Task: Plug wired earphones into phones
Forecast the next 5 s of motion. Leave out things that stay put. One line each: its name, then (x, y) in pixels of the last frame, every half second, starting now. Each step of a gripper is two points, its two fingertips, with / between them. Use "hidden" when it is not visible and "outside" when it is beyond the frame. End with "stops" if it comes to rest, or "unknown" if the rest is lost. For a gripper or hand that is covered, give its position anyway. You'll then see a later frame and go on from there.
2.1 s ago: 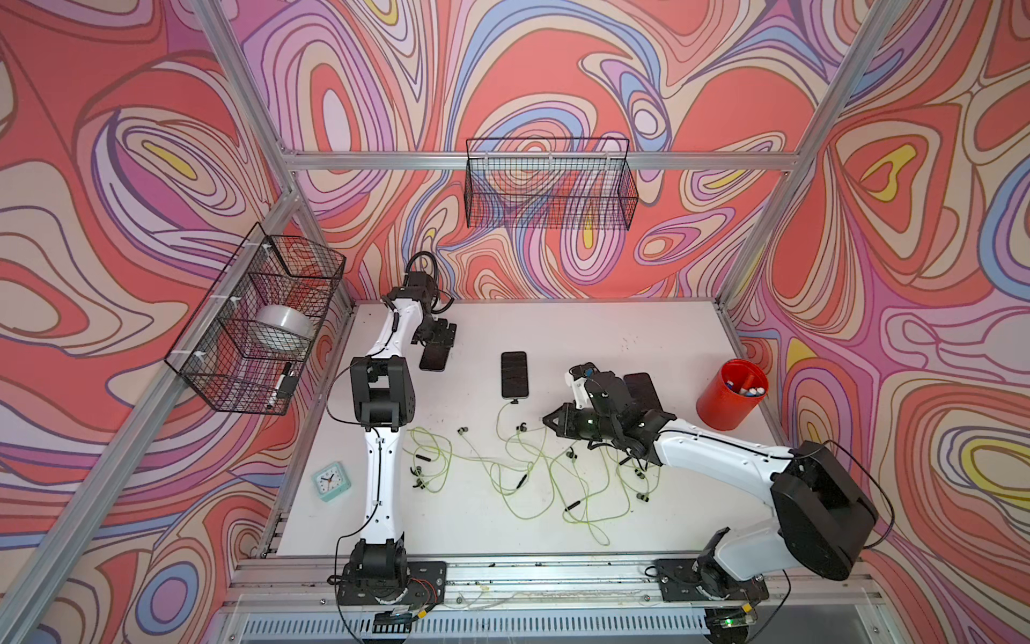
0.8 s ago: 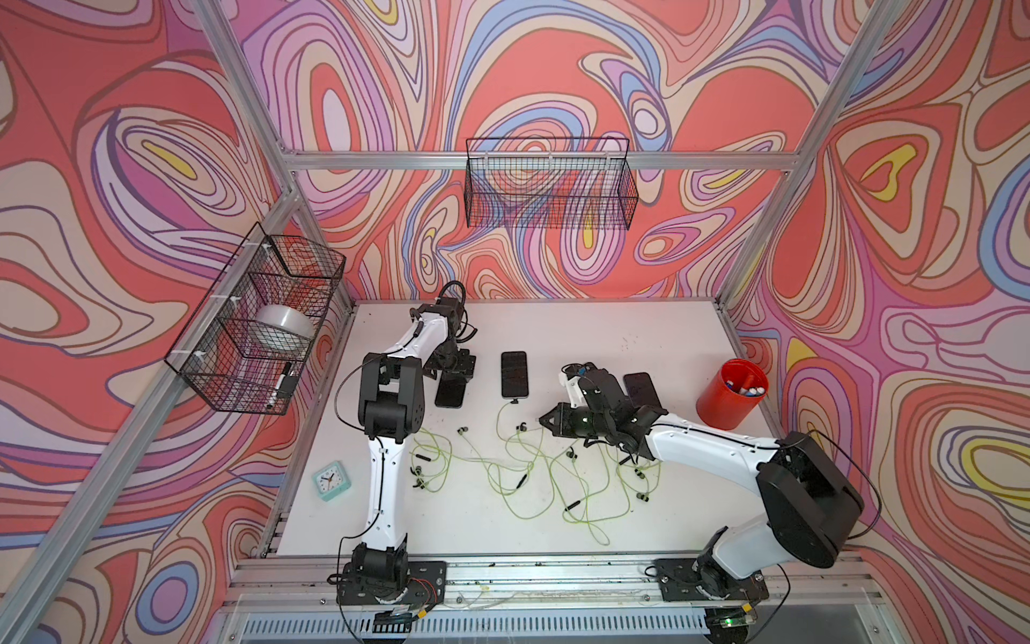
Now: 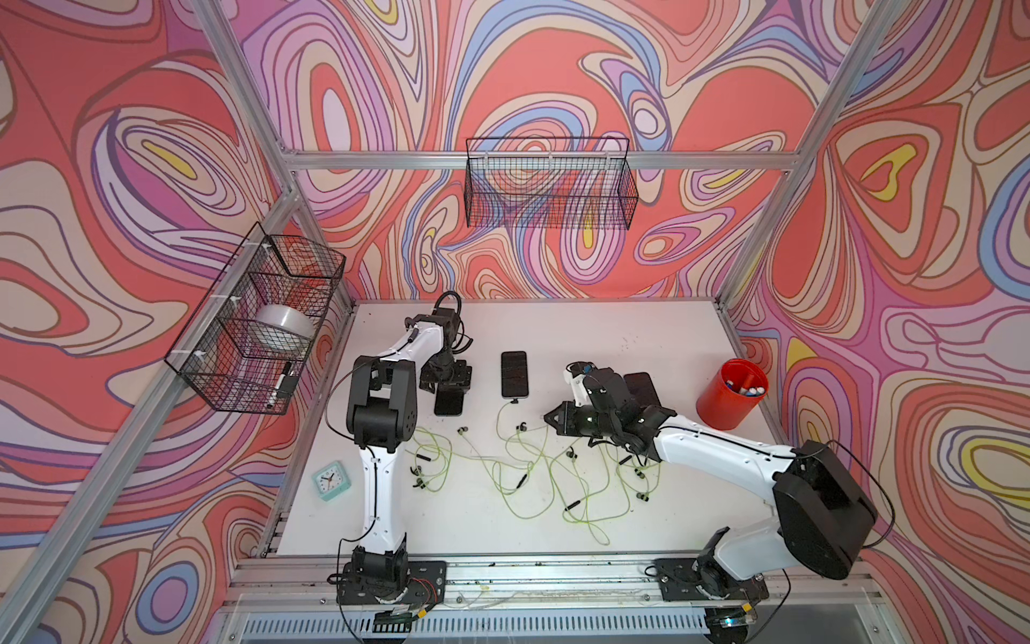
black smartphone: (451, 391) (449, 394) (445, 398) (456, 397) (467, 399) stops
robot's left gripper: (436, 393)/(465, 394) (436, 399)/(461, 399) (434, 406)/(459, 400) (448, 411)/(467, 390) (469, 417)/(478, 389) stops
robot's right gripper: (546, 418)/(548, 418) (549, 416)/(550, 416) (541, 417)/(542, 417) (515, 412)/(516, 412) (493, 403)/(494, 403) stops

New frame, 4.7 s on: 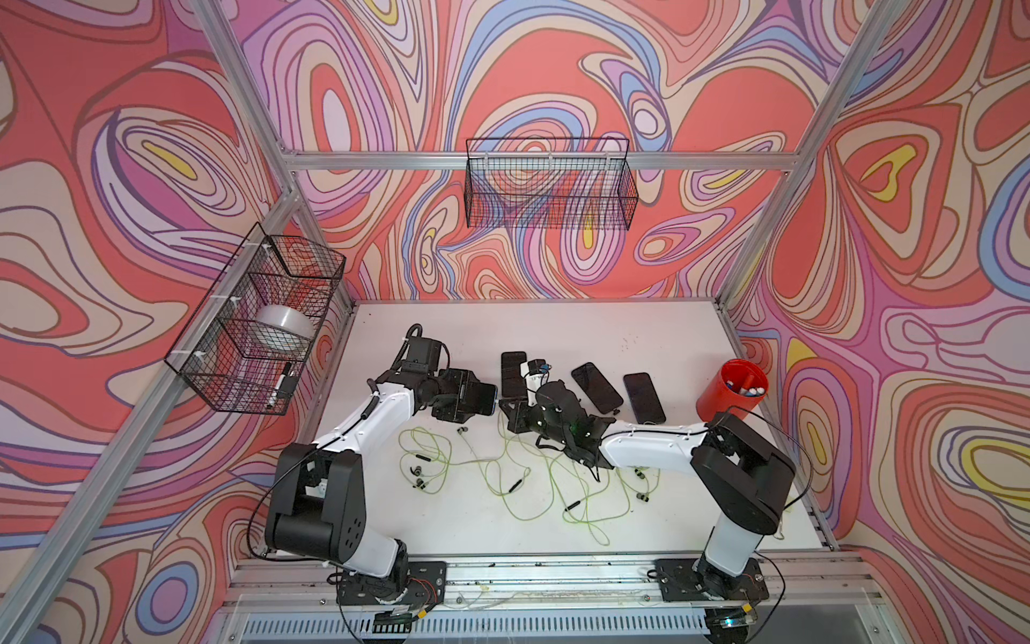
black smartphone: (470, 396) (467, 394) (467, 393) (468, 394) (465, 374) stops
green wired earphones: (446, 452) (446, 451) (446, 451) (446, 451) (442, 448) (436, 452) (428, 457) (426, 459) stops
robot's left gripper: (473, 412)/(478, 384) (469, 409)/(474, 381) (469, 407)/(473, 379) (470, 408)/(474, 380) (459, 391)/(471, 365) (452, 370)/(477, 363) (460, 370)/(484, 371) (460, 376)/(484, 377) (446, 375)/(481, 376) (386, 414)/(426, 407) (384, 392)/(421, 387)
robot's right gripper: (501, 403)/(502, 403) (497, 400)/(499, 400) (495, 397)/(497, 397) (495, 399)/(497, 399) (518, 389)/(541, 387) (609, 382)/(647, 382) (657, 387)/(697, 389) (658, 375)/(697, 379) (653, 373)/(690, 377) stops

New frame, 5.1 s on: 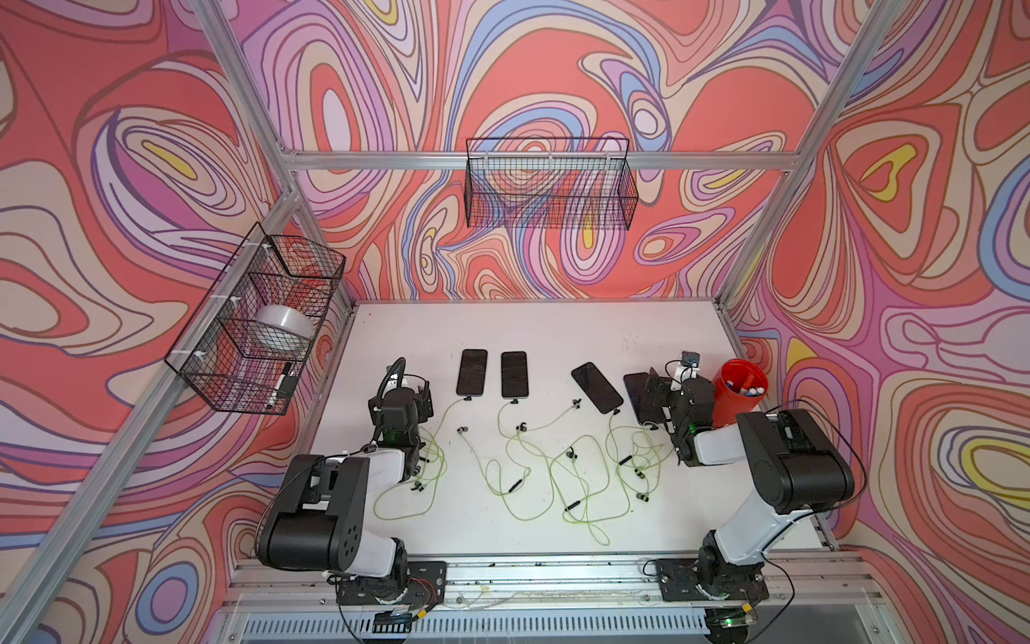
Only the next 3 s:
robot's left gripper: (382, 395)/(418, 388) (389, 394)/(422, 389) (388, 393)/(423, 388) (386, 393)/(425, 388) (403, 391)/(408, 390) (386, 393)/(425, 387) (387, 392)/(426, 387)

